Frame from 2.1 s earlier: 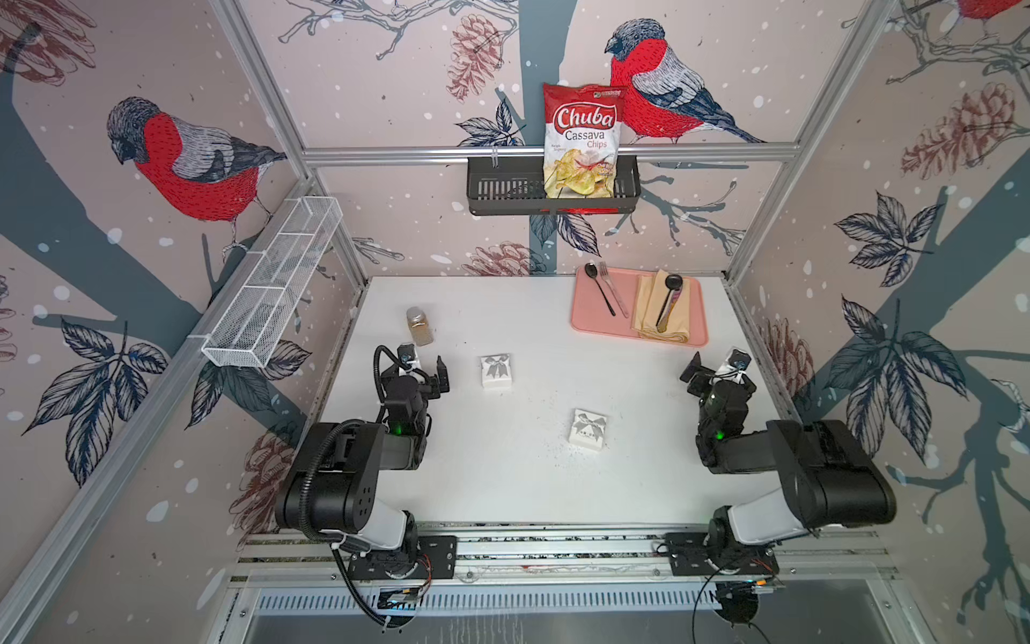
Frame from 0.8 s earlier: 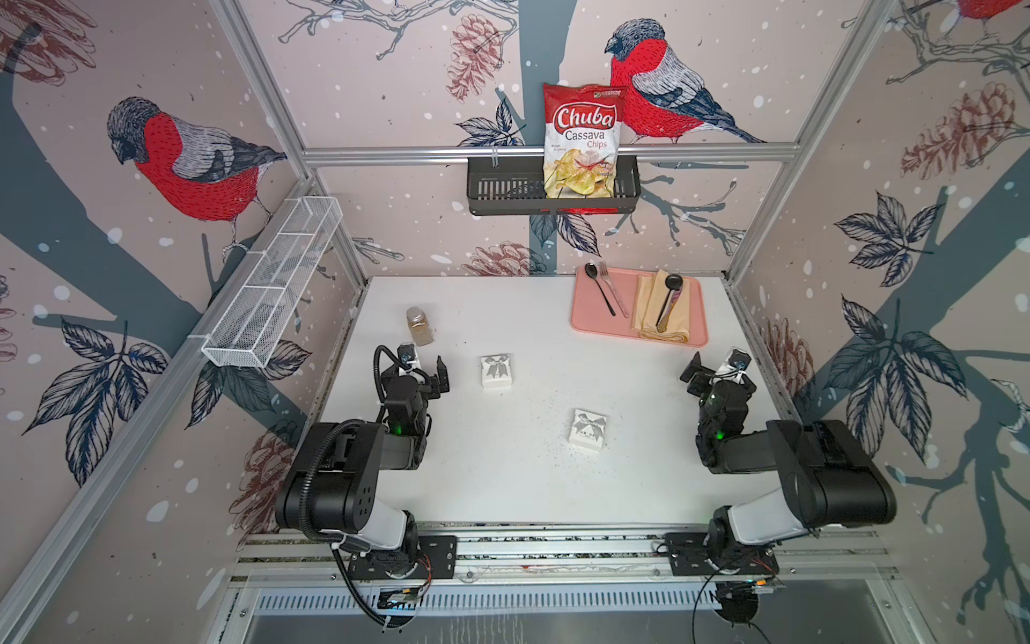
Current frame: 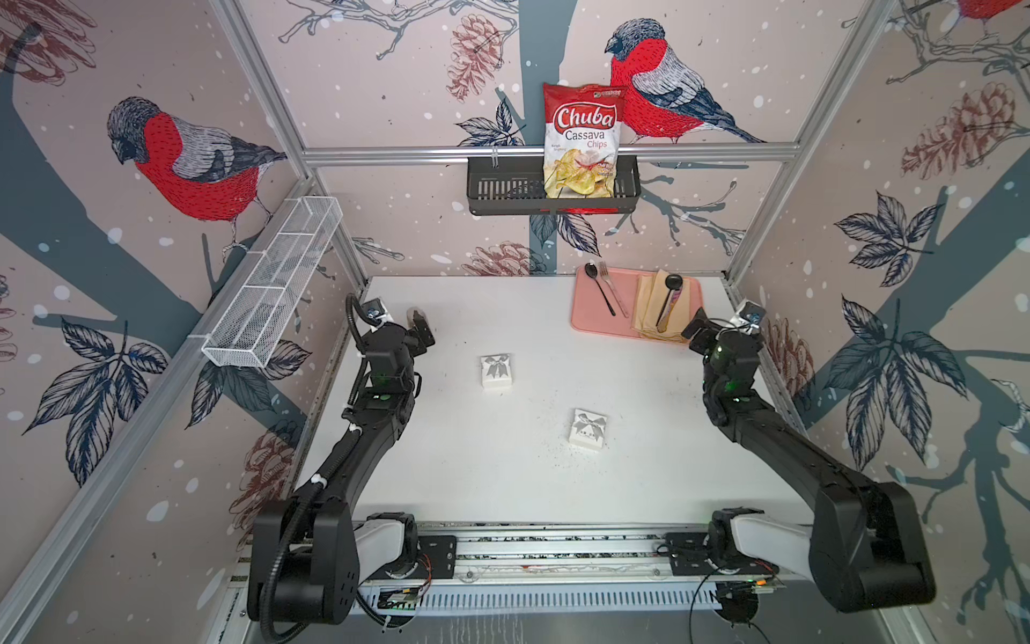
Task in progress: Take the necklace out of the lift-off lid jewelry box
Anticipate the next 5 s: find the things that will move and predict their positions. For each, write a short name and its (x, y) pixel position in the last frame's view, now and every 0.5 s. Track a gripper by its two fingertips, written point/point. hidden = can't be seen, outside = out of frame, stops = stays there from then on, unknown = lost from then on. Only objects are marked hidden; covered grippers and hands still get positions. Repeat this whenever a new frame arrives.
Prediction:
white box lid with silver bow: (589, 427) (589, 427) (589, 427) (589, 427) (589, 427) (588, 424) (584, 412) hidden (560, 392) stops
white jewelry box base: (587, 431) (587, 431) (587, 431) (587, 431) (587, 431) (586, 428) (583, 415) hidden (553, 398) stops
robot's left gripper: (377, 329)/(416, 314) (456, 380)/(477, 378) (498, 427)/(518, 429) (522, 422)/(541, 431) (519, 423)/(538, 432) (516, 422)/(535, 432) (505, 411)/(535, 440) (540, 398)/(562, 434) (538, 390)/(564, 425) stops
robot's right gripper: (699, 310)/(740, 328) (595, 366)/(629, 374) (563, 422)/(604, 429) (569, 427)/(610, 436) (569, 424)/(603, 429) (572, 427)/(600, 430) (569, 407)/(595, 404) (561, 395)/(586, 385) (556, 398)/(580, 388) stops

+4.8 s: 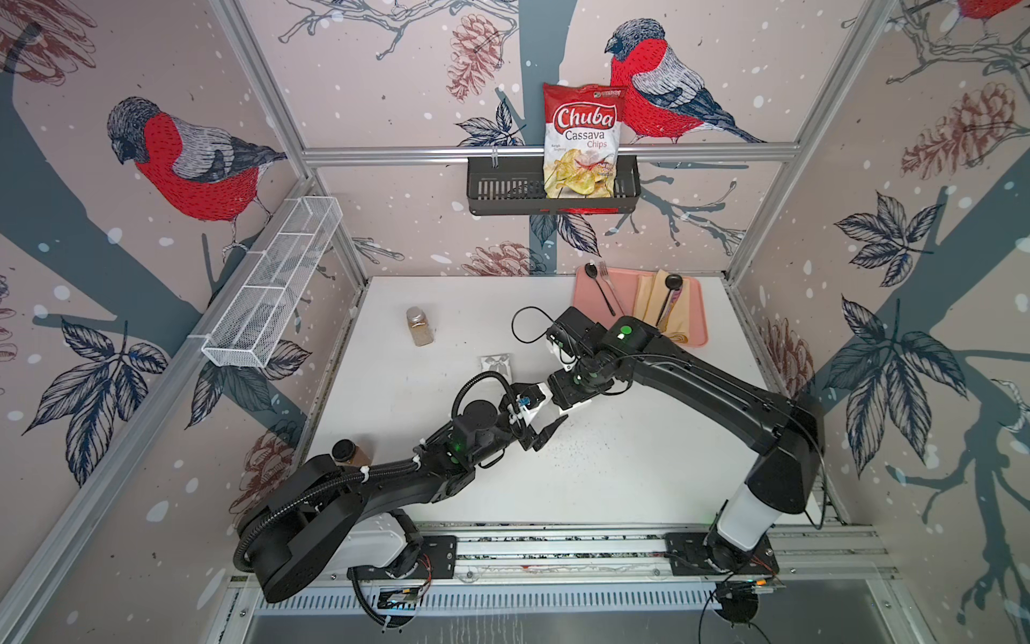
white box lid with silver bow: (560, 394) (560, 394) (562, 393) (580, 384) (597, 382) (614, 393) (631, 403) (641, 409) (641, 409) hidden hidden
white jewelry box base: (550, 404) (550, 404) (550, 404) (555, 403) (558, 403) (558, 403) (557, 404) (557, 404) (557, 404) (562, 415) (565, 420)
robot's left gripper: (544, 386)/(565, 416) (544, 389)/(564, 418) (543, 391)/(560, 417) (542, 393)/(559, 420) (537, 402)/(554, 429) (536, 406)/(553, 432) (539, 400)/(555, 427) (539, 401)/(555, 427) (539, 400)/(556, 427) (512, 403)/(540, 433) (502, 401)/(526, 411)
robot's right gripper: (554, 400)/(577, 389) (553, 400)/(577, 389) (552, 400)/(576, 388) (559, 394)/(582, 385) (612, 390)/(637, 388) (621, 402)/(653, 401) (580, 390)/(591, 387) (566, 396)/(579, 392) (575, 402)/(576, 402) (578, 412)/(579, 412) (579, 404)/(590, 402)

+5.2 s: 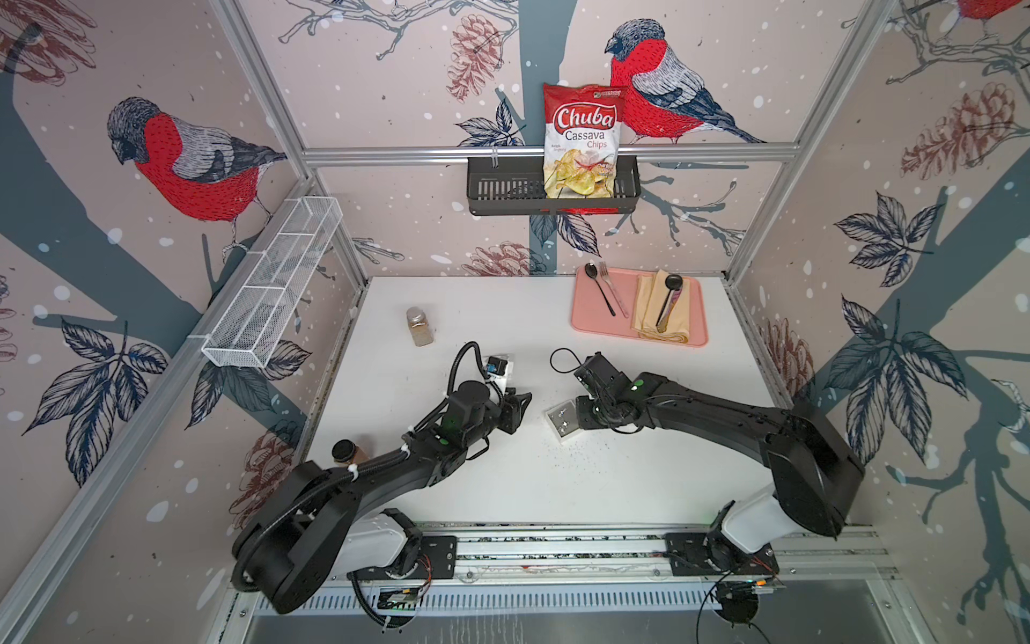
grey foam insert pad: (565, 419) (566, 419) (566, 419) (566, 419) (566, 419) (567, 417) (571, 403) (573, 378) (573, 353) (576, 340) (575, 338)
thin silver necklace: (563, 419) (565, 419) hidden hidden hidden hidden hidden hidden (571, 351) (574, 340) (573, 338)
robot's left gripper: (516, 390)/(531, 396) (537, 396)/(546, 400) (523, 420)/(534, 422) (539, 423)/(548, 424) (540, 423)/(550, 423) (541, 419)/(551, 420) (540, 406)/(553, 407) (526, 380)/(542, 387) (533, 363)/(549, 375) (544, 358)/(557, 367) (555, 356)/(565, 364)
robot's right gripper: (580, 417)/(589, 416) (571, 422)/(577, 423) (559, 417)/(570, 415) (560, 424)/(576, 418) (562, 425)/(573, 421) (564, 417)/(570, 414) (568, 404)/(574, 402) (566, 376)/(573, 375) (568, 352)/(575, 352) (572, 340)/(579, 340) (570, 339)/(578, 339)

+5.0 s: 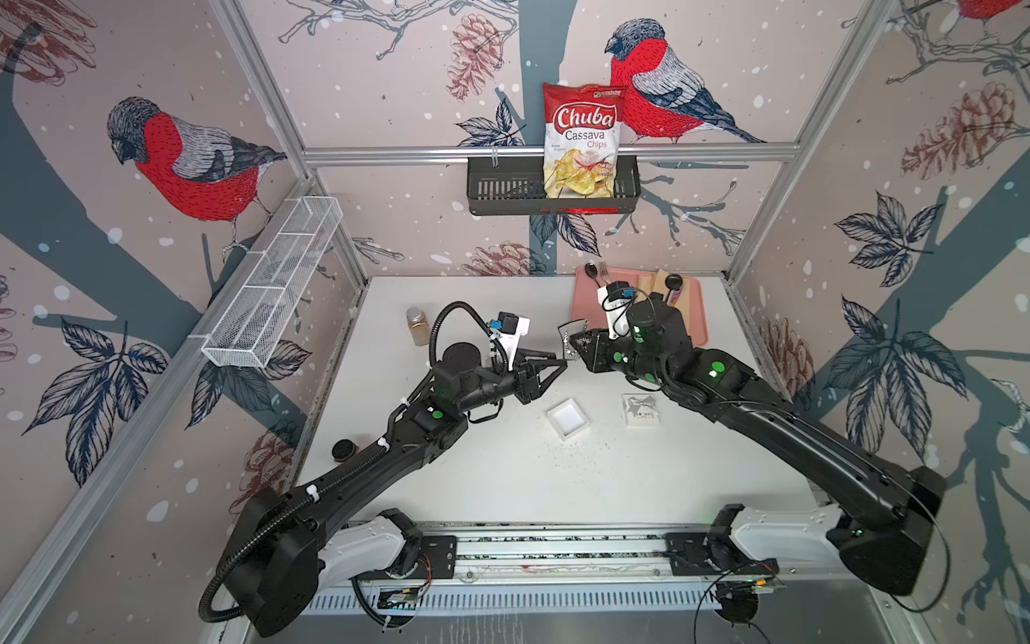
grey foam insert pad: (575, 338) (573, 340) (563, 341) (552, 343) (547, 346) (557, 353) (570, 358) (571, 359) (569, 356) stops
thin silver necklace: (573, 338) (572, 340) hidden hidden hidden (562, 349) (571, 356) (573, 359) (574, 358) stops
robot's left gripper: (555, 356)/(565, 363) (559, 355)/(567, 361) (562, 356)/(565, 358) (558, 354)/(558, 355) (554, 359)/(554, 359) (555, 367)/(555, 368) (559, 377)/(559, 378) (558, 376)/(559, 378) (556, 374)/(556, 375) stops
robot's right gripper: (570, 339)/(578, 339) (570, 341)/(577, 340) (569, 342)/(576, 342) (565, 342)/(584, 341) (565, 341)/(582, 337) (586, 342)/(602, 335) (575, 364)/(585, 350) (568, 364)/(575, 353) (591, 384)/(608, 365) (575, 375)/(598, 354) (574, 363)/(587, 351)

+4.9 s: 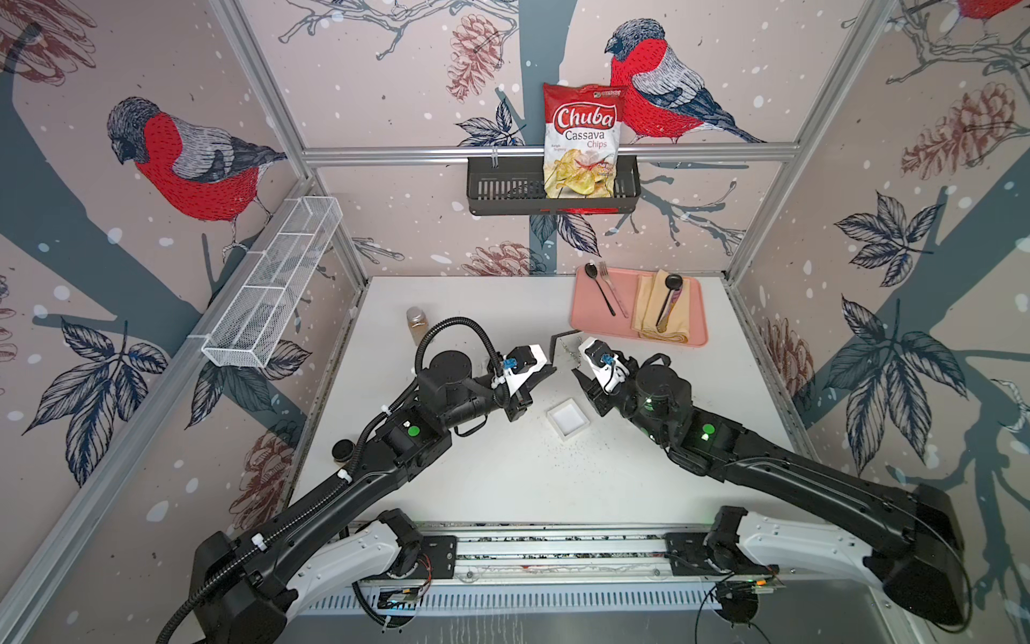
grey foam insert pad: (566, 349) (566, 351) (563, 362) (552, 384) (532, 382) (514, 380) (522, 383) (525, 385) (537, 372) (543, 368) (546, 371)
thin silver necklace: (571, 351) (573, 349) (579, 349) hidden hidden (571, 355) (591, 359) (597, 361) hidden hidden hidden
robot's left gripper: (554, 367)/(554, 368) (554, 367)/(554, 368) (550, 378)/(551, 379) (535, 406)/(536, 408) (505, 398)/(506, 399) (505, 399)/(506, 399) (512, 402)/(513, 402) (515, 403)/(515, 404) (527, 392)/(528, 392) (534, 386)/(535, 387) (534, 386)/(535, 387)
robot's right gripper: (571, 366)/(589, 350) (585, 351)/(587, 351) (601, 327)/(603, 326) (603, 294)/(604, 294) (554, 325)/(555, 325) (580, 343)/(581, 343) (615, 357)/(616, 357) (624, 347)/(642, 351) (557, 364)/(579, 362) (528, 370)/(549, 366) (532, 369)/(552, 366)

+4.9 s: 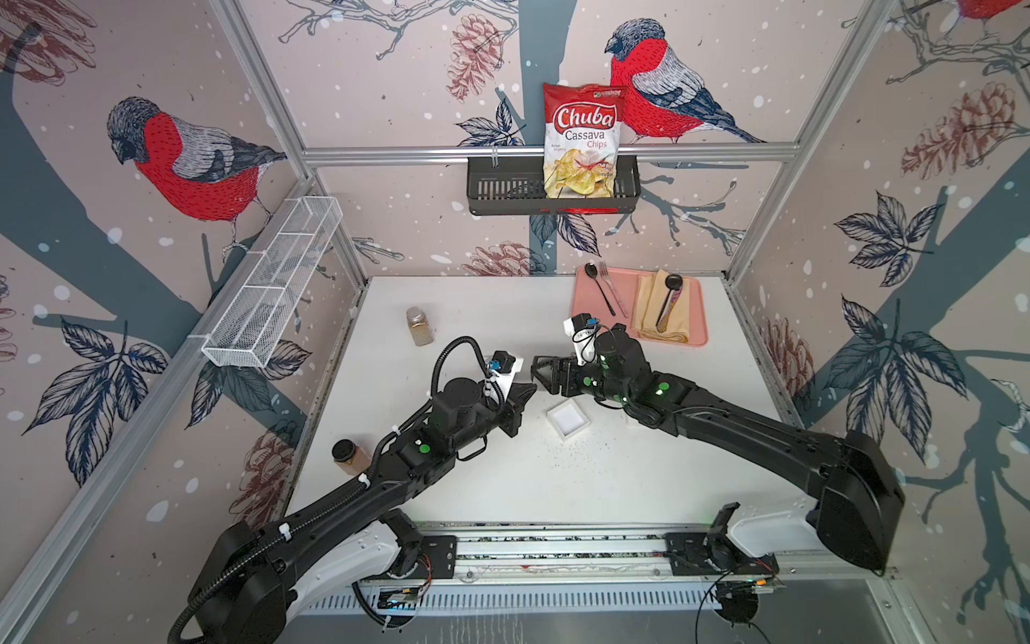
grey foam insert pad: (546, 370) (547, 372) (568, 382) (575, 404) (573, 414) stops
robot's left gripper: (534, 386)/(535, 387) (534, 387)/(535, 387) (521, 403)/(532, 410) (531, 418)/(538, 420) (541, 422)/(544, 422) (547, 423)/(549, 423) (550, 421)/(551, 421) stops
robot's right gripper: (533, 368)/(554, 365) (534, 370)/(547, 368) (554, 380)/(567, 377) (562, 405)/(574, 400) (561, 414)/(573, 408) (558, 420)/(571, 414) (555, 425)/(572, 417) (551, 421)/(578, 409) (554, 417)/(582, 404) (569, 406)/(576, 403) (575, 418)/(580, 417)

